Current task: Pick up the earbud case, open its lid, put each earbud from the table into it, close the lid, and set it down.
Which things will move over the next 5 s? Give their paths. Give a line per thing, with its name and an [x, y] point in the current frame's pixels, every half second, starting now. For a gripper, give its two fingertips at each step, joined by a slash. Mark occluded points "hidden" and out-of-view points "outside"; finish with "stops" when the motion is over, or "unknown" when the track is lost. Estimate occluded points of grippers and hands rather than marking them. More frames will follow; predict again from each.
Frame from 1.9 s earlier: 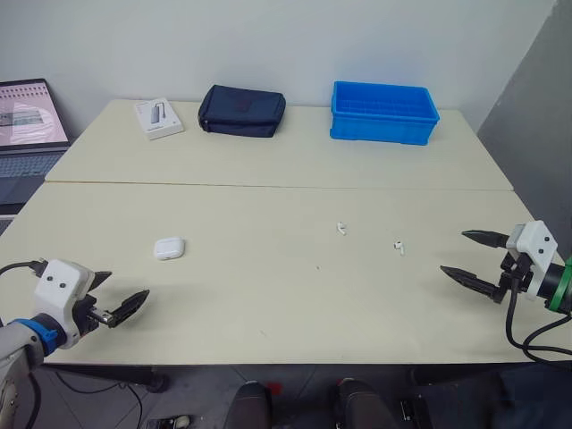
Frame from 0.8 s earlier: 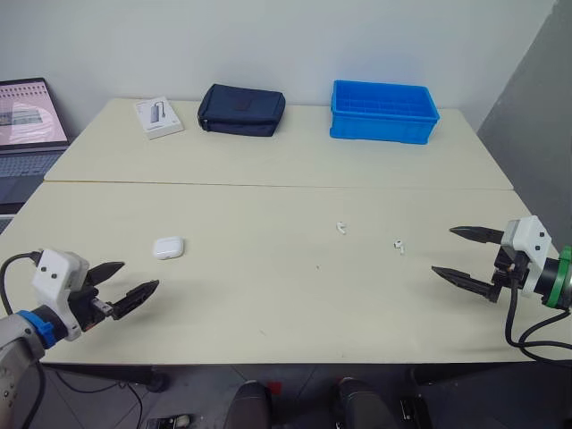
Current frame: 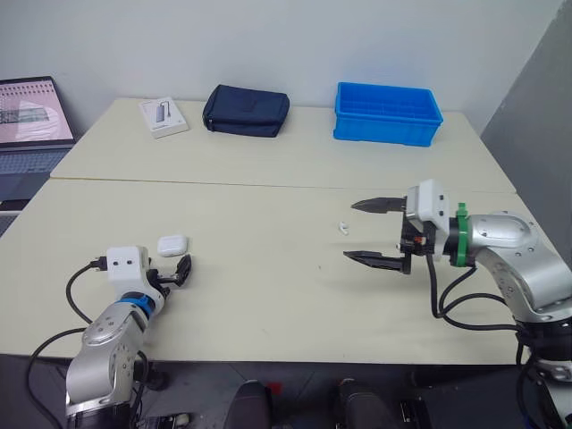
white earbud case: [170, 248] [170, 248] [170, 248] [283, 279] [307, 278] [315, 277] [322, 276] [329, 277] [332, 283] [327, 285] [324, 281]
left gripper: [149, 258]/[189, 255] [153, 248]/[192, 243] [154, 248]/[186, 245] [280, 264]/[293, 294] [307, 260]/[314, 297] [303, 261]/[311, 298] [299, 261]/[309, 299] [300, 261]/[311, 299] [320, 260]/[329, 299] [326, 269]/[330, 309] [323, 271]/[327, 300]
right gripper: [350, 206]/[342, 253] [333, 213]/[327, 259] [334, 219]/[329, 265] [341, 265]/[331, 298] [317, 273]/[305, 292] [323, 273]/[312, 290] [329, 273]/[320, 288] [335, 273]/[328, 288] [338, 275]/[335, 294] [334, 275]/[332, 297] [336, 262]/[336, 291]

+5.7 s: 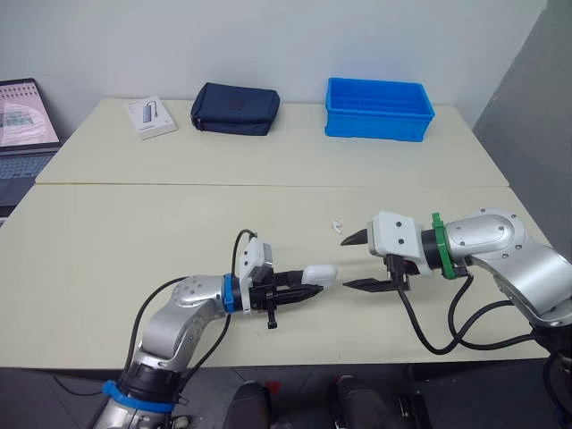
white earbud case: [320, 276] [320, 274] [322, 278] [284, 238] [254, 225] [257, 223] [262, 225] [263, 227] [265, 238] [266, 242] [269, 244]
white earbud: [341, 228] [341, 228] [341, 228] [341, 228] [341, 228] [341, 228] [341, 228] [341, 228] [396, 294] [417, 312] [422, 313]
left gripper: [318, 273]/[324, 287] [318, 271]/[324, 285] [318, 279]/[324, 293] [282, 242]/[293, 250] [253, 231]/[265, 236] [256, 227]/[269, 232] [260, 230]/[273, 235] [261, 232]/[273, 237] [264, 242]/[276, 248] [265, 246]/[277, 253] [268, 248]/[279, 254]
right gripper: [340, 244]/[341, 284] [321, 243]/[321, 282] [321, 229]/[320, 267] [377, 232]/[368, 269] [457, 248]/[433, 282] [384, 204]/[358, 227] [350, 214]/[327, 231] [342, 224]/[331, 234] [388, 291]/[390, 302] [404, 303]/[411, 321] [407, 290]/[417, 320]

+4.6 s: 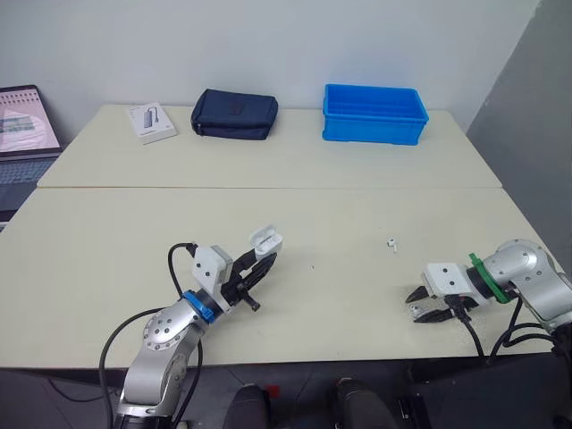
white earbud case: [266, 242] [270, 244] [272, 245] [273, 245] [273, 245] [276, 243] [285, 231] [291, 220] stops
white earbud: [418, 312] [423, 314] [423, 314] [423, 314] [424, 314] [408, 298] [340, 230] [299, 202] [292, 209] [289, 214] [290, 220]
left gripper: [265, 247]/[277, 253] [268, 248]/[280, 255] [270, 250]/[282, 256] [271, 250]/[283, 256] [272, 249]/[284, 256] [274, 247]/[286, 254] [283, 236]/[295, 243] [291, 225]/[304, 232] stops
right gripper: [405, 302]/[413, 322] [408, 287]/[418, 319] [411, 292]/[415, 323] [416, 296]/[415, 326] [421, 303]/[420, 326] [405, 292]/[404, 304] [339, 224]/[334, 234] [300, 196]/[292, 204] [294, 203]/[285, 212] [292, 208]/[280, 219] [357, 218]/[327, 242]

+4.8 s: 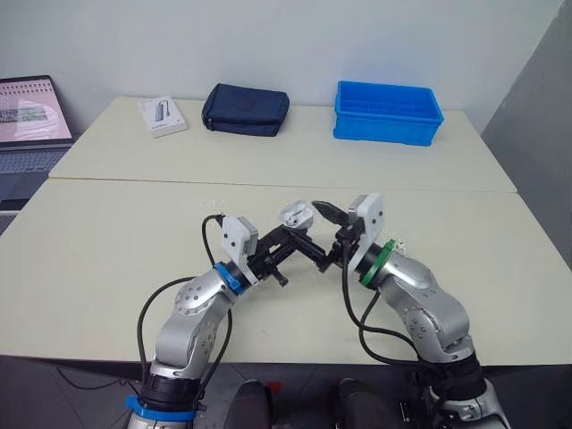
white earbud case: [297, 217] [291, 220] [286, 220] [287, 221] [288, 224] [288, 226] [288, 230] stops
white earbud: [292, 219] [288, 222] [283, 223] [284, 224] [285, 228] [285, 229] [286, 234] stops
white earbud: [399, 247] [399, 247] [399, 247] [399, 247] [399, 247] [394, 253] [420, 292] [441, 317] [443, 320] stops
left gripper: [294, 223]/[307, 229] [288, 224]/[302, 231] [283, 225]/[297, 231] [284, 226]/[297, 232] [285, 229]/[298, 235] [285, 230]/[298, 237] [286, 235]/[299, 241] stops
right gripper: [312, 202]/[282, 227] [426, 243]/[393, 264] [480, 261]/[445, 283] [430, 241]/[399, 254] [406, 239]/[390, 243] [393, 247]/[385, 252] [412, 288]/[413, 297] [426, 307]/[435, 325] [424, 298]/[437, 326] [429, 298]/[440, 329] [440, 306]/[442, 333]

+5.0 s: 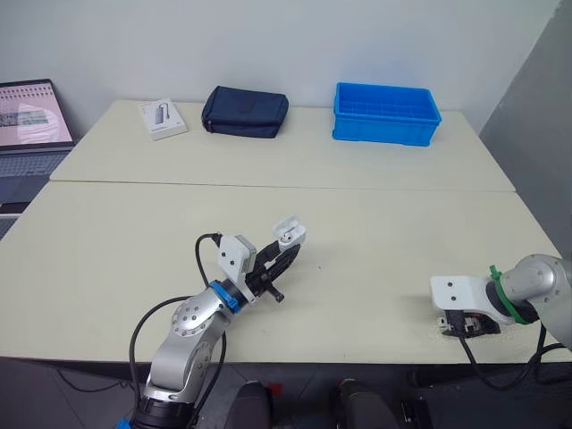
white earbud case: [290, 233] [290, 233] [296, 224] [298, 223] [298, 224] [299, 228] [303, 226] [348, 273] [342, 279] [338, 282] [341, 274]
white earbud: [287, 237] [287, 237] [293, 228] [294, 228] [294, 229] [295, 232] [299, 229] [340, 273] hidden hidden hidden
white earbud: [444, 322] [442, 319] [333, 228] [307, 210] [306, 214] [305, 222] [310, 223] [357, 274] hidden hidden hidden
left gripper: [288, 238]/[300, 244] [288, 238]/[300, 244] [294, 229]/[307, 235] [296, 229]/[309, 235] [297, 230]/[310, 236] [297, 232]/[310, 239] [300, 231]/[313, 239] [342, 273]/[349, 291] [339, 276]/[345, 293] [337, 278]/[342, 293] [340, 271]/[345, 283]
right gripper: [440, 306]/[442, 333] [437, 314]/[439, 325] [329, 221]/[324, 233] [307, 202]/[299, 213] [306, 207]/[299, 218] [306, 213]/[300, 226] [353, 201]/[337, 230] [363, 236]/[362, 240] [350, 257]/[350, 261] [342, 272]/[342, 276] [352, 262]/[351, 267]

